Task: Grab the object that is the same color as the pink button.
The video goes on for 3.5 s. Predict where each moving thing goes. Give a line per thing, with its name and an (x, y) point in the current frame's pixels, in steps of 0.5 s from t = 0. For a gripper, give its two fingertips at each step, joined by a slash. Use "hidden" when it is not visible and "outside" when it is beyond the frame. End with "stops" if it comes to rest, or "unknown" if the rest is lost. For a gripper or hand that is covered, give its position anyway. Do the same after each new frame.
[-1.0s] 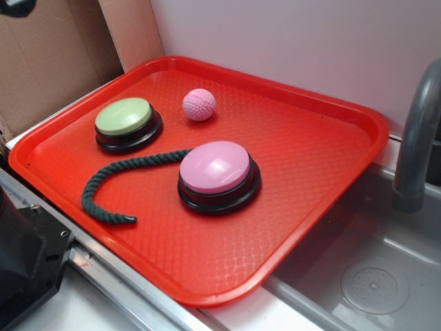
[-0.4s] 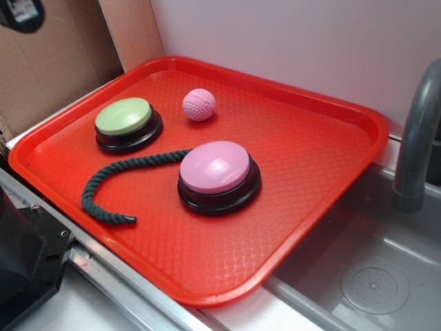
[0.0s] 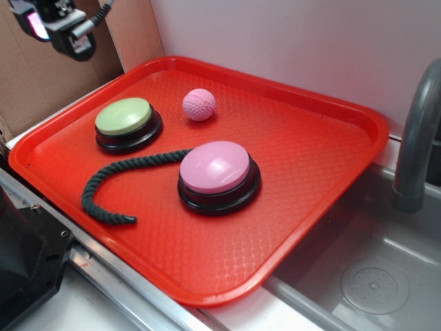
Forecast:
pink dimpled ball: (199, 105) (199, 105) (199, 105) (199, 105) hidden (200, 100) (157, 55) (122, 19)
robot's right gripper: (54, 41)/(85, 56) (112, 58)/(143, 74) (155, 85)/(183, 105) (190, 96)/(215, 115) (196, 103)/(216, 119) (199, 103)/(213, 114) (165, 68)/(180, 73) (105, 19)/(122, 21)

